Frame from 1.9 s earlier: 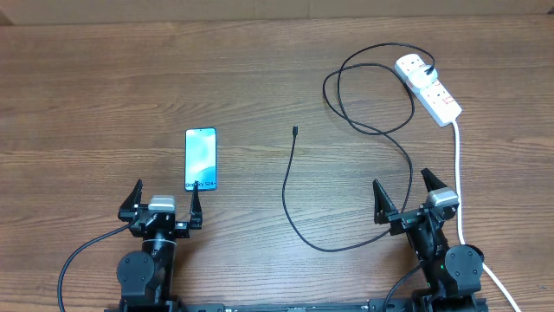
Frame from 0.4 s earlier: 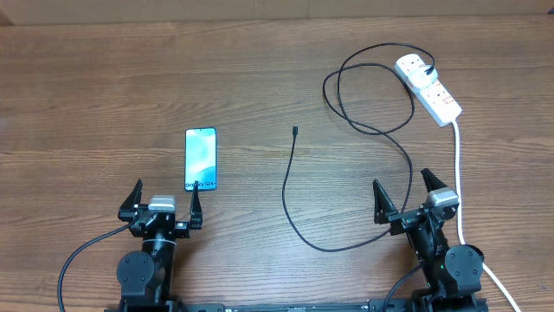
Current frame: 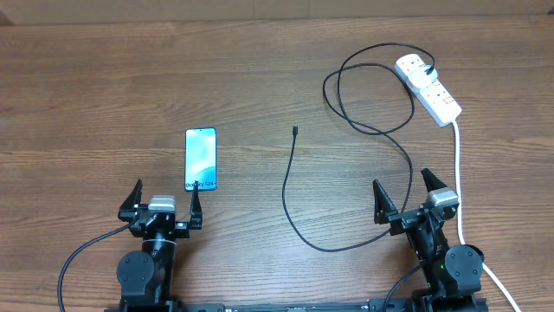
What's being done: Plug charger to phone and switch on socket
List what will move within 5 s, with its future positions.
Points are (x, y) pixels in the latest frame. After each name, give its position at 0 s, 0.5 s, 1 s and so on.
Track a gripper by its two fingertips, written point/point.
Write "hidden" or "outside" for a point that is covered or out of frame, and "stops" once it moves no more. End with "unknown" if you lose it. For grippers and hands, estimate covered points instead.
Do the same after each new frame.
robot's left gripper: (143, 182)/(191, 183) (143, 181)/(191, 183) (140, 177)/(190, 180) (143, 143)/(195, 153) (159, 100)/(206, 110) (168, 119)/(209, 119) (176, 145)/(216, 143) (185, 155)/(220, 154) (187, 159)/(217, 159) (190, 162)/(220, 164) (195, 161)/(220, 156)

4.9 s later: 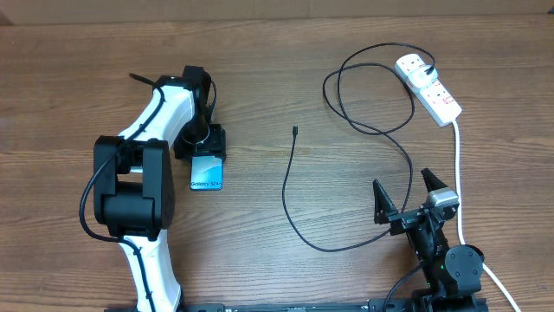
blue-screen smartphone: (206, 159) (212, 157) (209, 154) (201, 151) (200, 151) (201, 152) (203, 150) (209, 147) (215, 145) (219, 143) (231, 138)
robot's left gripper: (194, 160)/(219, 158) (201, 162)/(223, 150) (200, 158)/(219, 142) (185, 156)/(203, 141) (186, 154)/(206, 140) (187, 155)/(208, 142) (189, 155)/(209, 141) (198, 155)/(219, 139) (206, 154)/(226, 137) (205, 151)/(224, 135) (227, 154)/(241, 130)
robot's right gripper: (378, 182)/(422, 170) (378, 182)/(422, 170) (378, 182)/(422, 170) (378, 182)/(422, 170) (378, 182)/(422, 170) (378, 182)/(422, 170) (378, 182)/(422, 170) (378, 182)/(422, 170) (378, 182)/(422, 170) (373, 185)/(414, 172) (366, 186)/(404, 176)

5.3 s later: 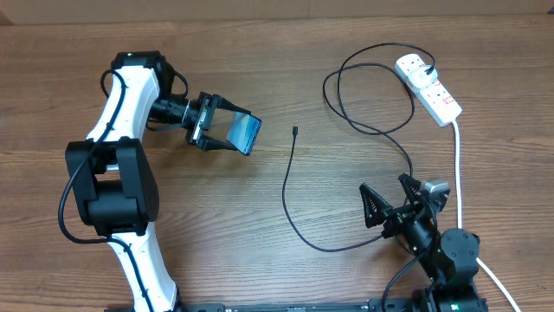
blue-screen smartphone: (241, 133) (241, 131) (241, 133) (267, 134) (284, 133) (292, 137) (306, 130) (325, 98) (314, 85) (308, 80) (309, 76)
robot's left gripper: (238, 145)/(246, 118) (239, 141)/(247, 113) (232, 148)/(243, 123) (261, 145)/(275, 123) (277, 145)/(292, 122) (285, 146)/(300, 124) (280, 129)/(287, 121) (279, 106)/(289, 94) (299, 87)/(307, 76) (305, 63)/(309, 53) (309, 66)/(316, 49)
robot's right gripper: (364, 186)/(400, 175) (350, 156)/(384, 152) (326, 134)/(347, 137) (297, 142)/(322, 152) (287, 139)/(305, 147) (297, 140)/(297, 140) (320, 124)/(320, 124) (332, 98)/(332, 98) (312, 93)/(312, 93) (311, 86)/(311, 86) (307, 86)/(307, 87)

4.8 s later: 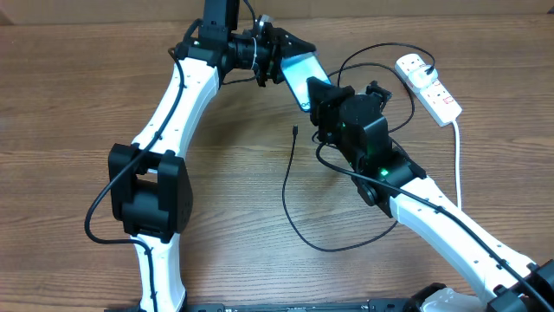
blue-screen smartphone: (308, 80) (310, 70) (313, 62) (289, 59) (237, 74) (205, 82) stops
black charging cable plug: (295, 131) (295, 131) (295, 131) (295, 131) (295, 131) (295, 131) (295, 131) (295, 131) (290, 141) (289, 145) (293, 144)
robot's left gripper: (308, 65)/(314, 50) (316, 49)/(316, 48) (318, 39)/(318, 39) (289, 33)/(289, 33) (217, 58)/(217, 58) (208, 61)/(208, 61) stops
robot's right gripper: (308, 86)/(308, 86) (310, 79)/(310, 79) (296, 80)/(297, 89) (295, 89)/(303, 98) (298, 139)/(313, 144) (294, 130)/(304, 130) (293, 132)/(301, 132) (296, 134)/(299, 134) (294, 142)/(294, 142) (290, 152)/(295, 152) (295, 150)/(301, 150)

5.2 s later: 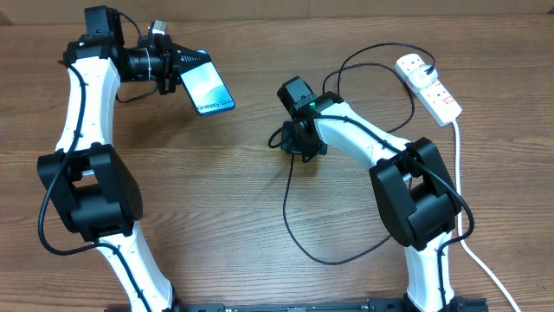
blue-screen smartphone: (205, 83) (205, 83) (205, 84) (205, 83) (210, 75) (226, 78) (232, 79) stops
black charging cable plug: (294, 143) (292, 144) (290, 144) (277, 134) (249, 145) (242, 132) (240, 128) (239, 127) (240, 125) stops
robot's left gripper: (208, 62)/(208, 62) (208, 62)/(208, 62) (208, 62)/(208, 62) (211, 57)/(211, 56) (217, 45)/(217, 45) (235, 48)/(235, 48) (244, 50)/(244, 50) stops
robot's right gripper: (295, 150)/(301, 150) (295, 149)/(295, 149) (294, 153)/(294, 153) (279, 135)/(279, 135) (249, 150)/(249, 150) (245, 136)/(245, 136) (242, 133)/(242, 133) (245, 131)/(245, 131) stops

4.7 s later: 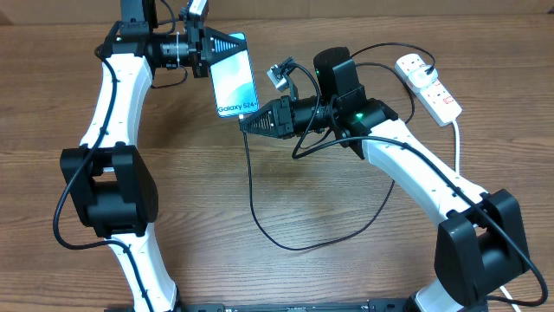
blue-screen smartphone: (232, 75) (235, 76) (235, 76) (235, 74) (234, 74) (236, 75) (237, 76) (237, 75) (238, 76) (236, 90) (220, 123)
black charging cable plug: (242, 121) (242, 122) (243, 121) (243, 120) (242, 120) (243, 121) (243, 122) (243, 122) (243, 122) (240, 135) (219, 164)
robot's left gripper: (245, 47)/(245, 47) (248, 48)/(248, 48) (248, 47)/(248, 47) (248, 47)/(248, 47) (247, 46)/(247, 46) (250, 48)/(250, 47) (250, 47)/(250, 47) (250, 47)/(250, 47) (250, 47)/(250, 47) (250, 49)/(250, 49) (230, 107)/(230, 106)
robot's right gripper: (245, 127)/(245, 127) (245, 128)/(245, 128) (246, 124)/(246, 124) (245, 122)/(245, 122) (245, 121)/(245, 122) (247, 121)/(250, 122) (247, 135)/(250, 136) (242, 138)/(242, 138) (241, 135)/(241, 135) (268, 114)/(274, 117) (306, 119)/(319, 122)

